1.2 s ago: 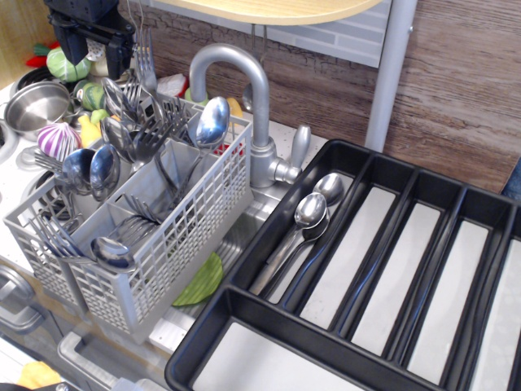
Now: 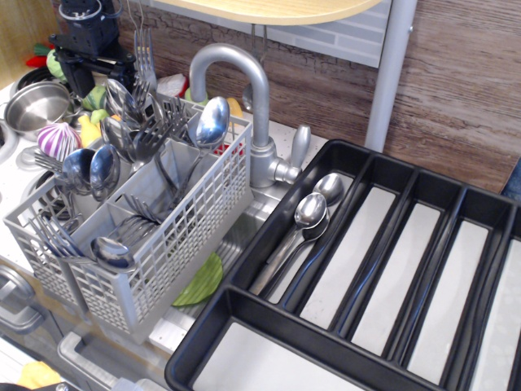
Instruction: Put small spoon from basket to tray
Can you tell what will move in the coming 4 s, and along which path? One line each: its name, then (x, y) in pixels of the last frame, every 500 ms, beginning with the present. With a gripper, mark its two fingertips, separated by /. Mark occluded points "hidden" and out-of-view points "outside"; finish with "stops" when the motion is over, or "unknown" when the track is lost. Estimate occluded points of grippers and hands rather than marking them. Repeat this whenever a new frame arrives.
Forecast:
small metal spoon: (132, 138) (132, 138) (128, 122) (125, 69) hidden (204, 45) (255, 86) (280, 132) (278, 159)
black robot gripper: (85, 99)/(121, 109) (104, 102)/(117, 103) (108, 81)/(116, 80) outside outside outside (293, 25)/(304, 24) (291, 62)/(302, 59) (290, 98)/(300, 95)

